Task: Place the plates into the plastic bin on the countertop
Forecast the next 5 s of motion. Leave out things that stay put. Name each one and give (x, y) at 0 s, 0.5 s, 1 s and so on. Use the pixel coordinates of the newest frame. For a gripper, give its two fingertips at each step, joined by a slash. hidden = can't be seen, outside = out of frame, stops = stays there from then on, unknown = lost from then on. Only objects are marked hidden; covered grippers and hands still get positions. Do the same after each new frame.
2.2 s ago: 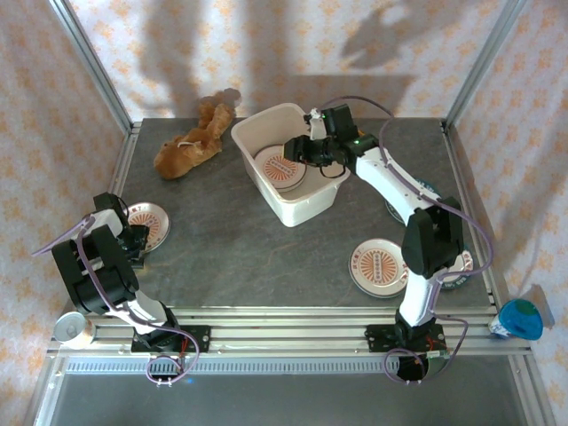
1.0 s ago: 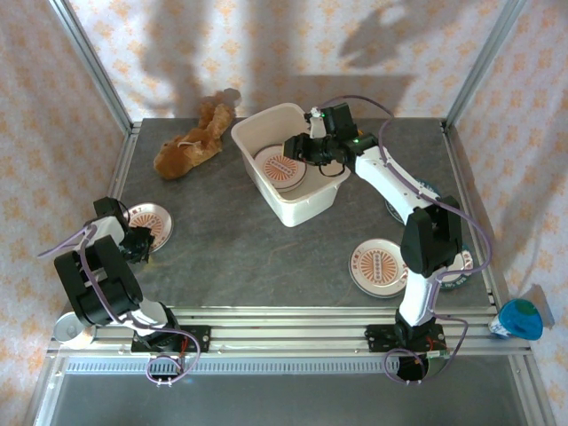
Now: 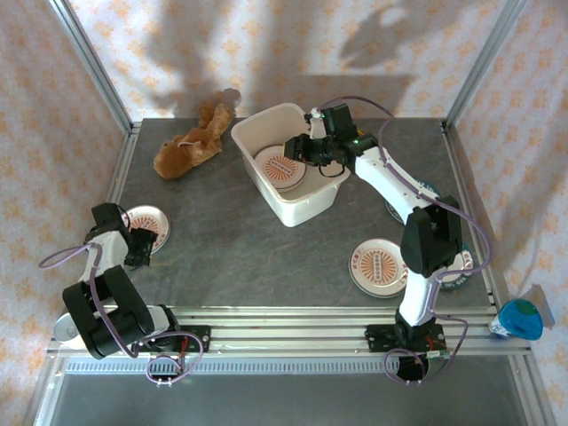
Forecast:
white plate with orange sunburst: (142, 231) (141, 233) (141, 233) (142, 233) (149, 232) (174, 227) (196, 219) stops
robot's left gripper: (150, 256)/(154, 242) (151, 225)/(165, 209) (152, 231)/(173, 219) (156, 233)/(175, 224) (163, 233)/(182, 224) (191, 227)/(210, 220) (213, 218)/(231, 210) (169, 219)/(183, 204) (165, 236)/(175, 219) (169, 230)/(177, 214) (174, 230)/(182, 217)
robot's right gripper: (284, 153)/(292, 155) (284, 153)/(292, 155) (284, 153)/(293, 156) (285, 154)/(294, 157) (285, 154)/(295, 157) (287, 155)/(296, 157) (289, 151)/(299, 154) (267, 150)/(277, 151) (254, 158)/(264, 158) stops

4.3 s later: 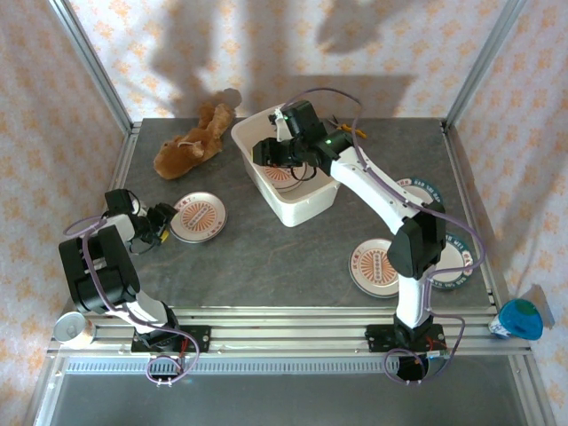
white plate with orange sunburst: (198, 217) (198, 217) (198, 217) (200, 214) (202, 210) (197, 171) (211, 133) (223, 120) (234, 112) (255, 122) (278, 135)
robot's left gripper: (167, 232)/(176, 215) (174, 230)/(181, 216) (174, 230)/(180, 221) (180, 230)/(182, 226) (180, 219)/(180, 219) (174, 185)/(174, 185) (182, 143)/(182, 143) (201, 130)/(201, 130) (209, 126)/(209, 126) (218, 123)/(226, 112) (214, 123)/(226, 111)
robot's right gripper: (254, 158)/(265, 158) (253, 160)/(263, 160) (252, 158)/(263, 159) (252, 158)/(263, 159) (252, 158)/(262, 159) (251, 149)/(264, 151) (256, 137)/(269, 142) (255, 132)/(265, 138) (260, 128)/(262, 130) (282, 130)/(282, 130) (313, 147)/(313, 147)

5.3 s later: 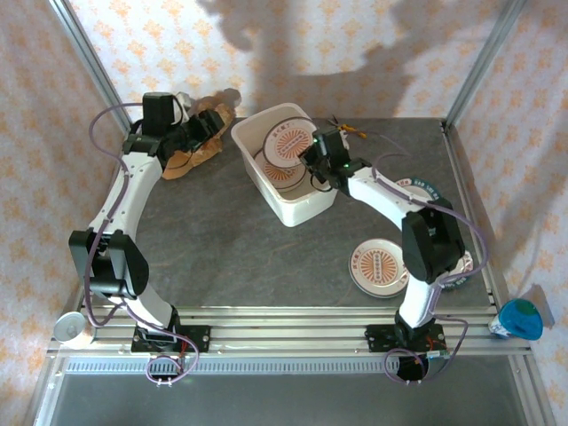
white plate with orange sunburst: (292, 143) (282, 143) (280, 165) stops
robot's left gripper: (208, 134)/(221, 123) (201, 151)/(215, 139) (196, 159)/(210, 148) (194, 167)/(209, 156) (197, 181)/(212, 171) (224, 214)/(238, 207) (269, 245)/(284, 245) (327, 257)/(342, 261) (344, 262)/(359, 265) (349, 264)/(364, 266) (353, 265)/(364, 266)
robot's right gripper: (307, 157)/(307, 157) (296, 156)/(296, 156) (292, 175)/(293, 175) (287, 176)/(291, 183) (286, 162)/(305, 185) (310, 131)/(338, 149) (367, 151)/(393, 167) (375, 175)/(401, 190) (382, 189)/(407, 205) (382, 192)/(407, 207) (382, 195)/(408, 210)

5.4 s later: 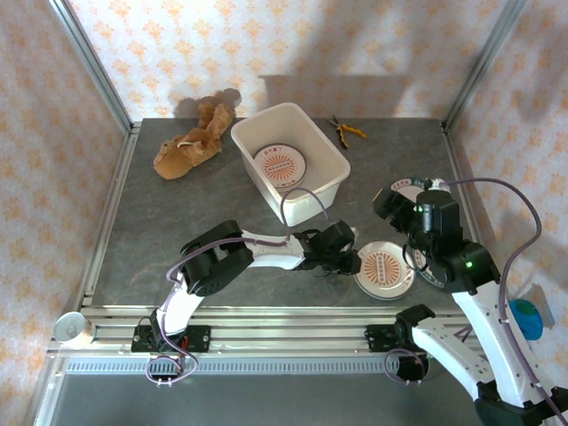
white plate with orange sunburst: (384, 271) (371, 236) (358, 200) (344, 172) (328, 153) (314, 139) (311, 139) (307, 139) (297, 144) (287, 149) (279, 154)
robot's left gripper: (355, 267)/(359, 267) (350, 255)/(350, 255) (346, 220)/(346, 220) (299, 158)/(299, 158) (280, 142)/(281, 142) (283, 146)/(283, 146) (281, 145)/(282, 145) (268, 148)/(281, 139) (219, 134)/(235, 125) (189, 158)/(206, 148) (187, 163)/(204, 152)
robot's right gripper: (383, 196)/(408, 212) (381, 197)/(406, 212) (377, 162)/(400, 173) (359, 153)/(379, 160) (338, 159)/(352, 168) (337, 153)/(345, 158) (338, 150)/(340, 151) (333, 149)/(334, 150) (331, 153)/(331, 153) (308, 148)/(309, 149) (295, 165)/(295, 165)

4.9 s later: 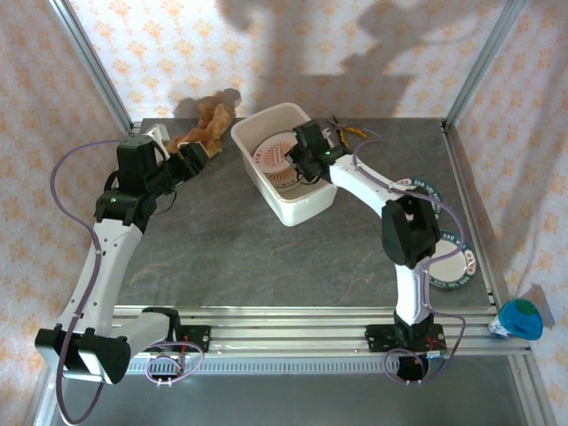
robot's left gripper: (186, 162)/(203, 152) (189, 165)/(205, 155) (189, 167)/(206, 157) (191, 167)/(207, 157) (198, 165)/(213, 154) (223, 160)/(238, 152) (229, 153)/(245, 147) (230, 142)/(247, 136) (259, 141)/(275, 136) (268, 135)/(285, 131) (269, 134)/(286, 129)
robot's right gripper: (295, 160)/(296, 160) (296, 169)/(296, 170) (292, 173)/(295, 178) (287, 168)/(300, 187) (286, 153)/(307, 173) (310, 144)/(339, 154) (410, 163)/(434, 183) (419, 183)/(439, 203) (425, 194)/(443, 213) (427, 199)/(445, 216) (426, 203)/(443, 219)

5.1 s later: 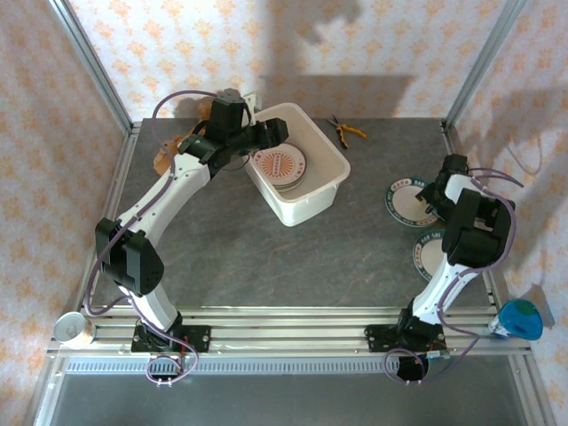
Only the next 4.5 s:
white plate with green rim: (414, 202) (412, 198) (409, 194) (402, 188) (399, 184) (401, 183) (400, 152) (349, 126) (301, 127) (285, 144)
robot's left gripper: (268, 134)/(285, 129) (267, 135)/(285, 130) (267, 135)/(285, 130) (265, 141)/(283, 137) (261, 145)/(279, 141) (253, 136)/(270, 132) (237, 131)/(254, 126) (225, 132)/(242, 126) (209, 136)/(227, 131) (204, 143)/(223, 137)
robot's right gripper: (425, 202)/(441, 218) (426, 202)/(438, 214) (426, 203)/(433, 210) (421, 201)/(424, 204) (420, 196)/(421, 197) (422, 191)/(422, 191) (430, 172)/(430, 172) (378, 125)/(378, 125) (317, 135)/(317, 136) (306, 149)/(307, 149)

